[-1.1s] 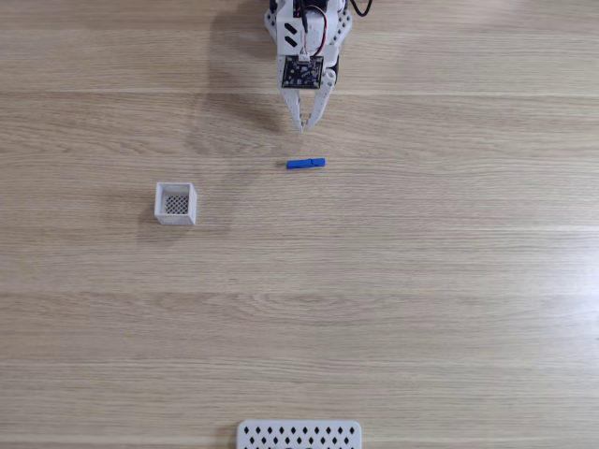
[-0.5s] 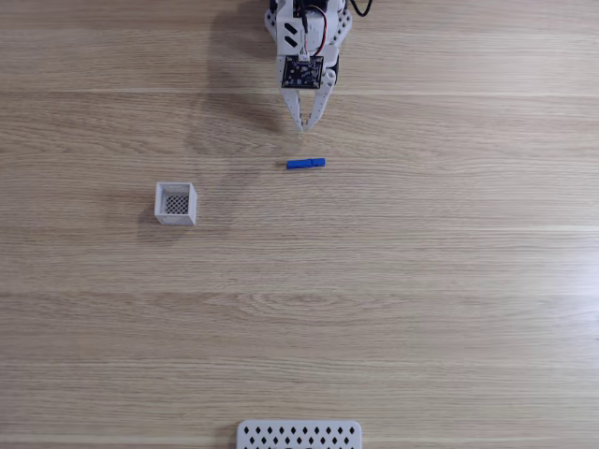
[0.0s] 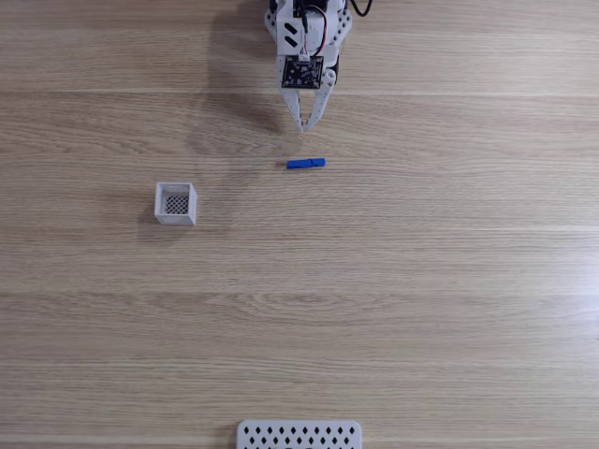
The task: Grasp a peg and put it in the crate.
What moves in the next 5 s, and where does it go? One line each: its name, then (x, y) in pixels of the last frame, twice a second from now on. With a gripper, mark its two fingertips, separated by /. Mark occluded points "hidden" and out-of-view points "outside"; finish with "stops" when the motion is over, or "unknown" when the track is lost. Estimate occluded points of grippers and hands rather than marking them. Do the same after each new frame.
gripper: (303, 128)/(303, 128) (303, 128)/(303, 128) (303, 128)/(303, 128) (303, 128)/(303, 128) (303, 128)/(303, 128) (303, 128)/(303, 128) (303, 108)/(303, 108) (300, 156)/(300, 156) (290, 162)/(291, 180) (301, 150)/(304, 172) (307, 155)/(311, 178)

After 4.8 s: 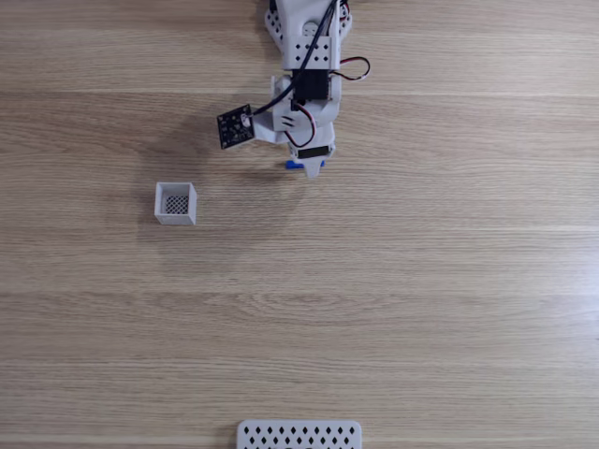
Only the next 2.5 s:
blue peg: (306, 164) (305, 163) (273, 172) (152, 194) (144, 192) (157, 200)
gripper: (307, 151)/(310, 173) (306, 160)/(308, 169) (289, 183)/(292, 186) (134, 191)/(138, 194) (145, 195)/(149, 198) (153, 201)/(157, 203)

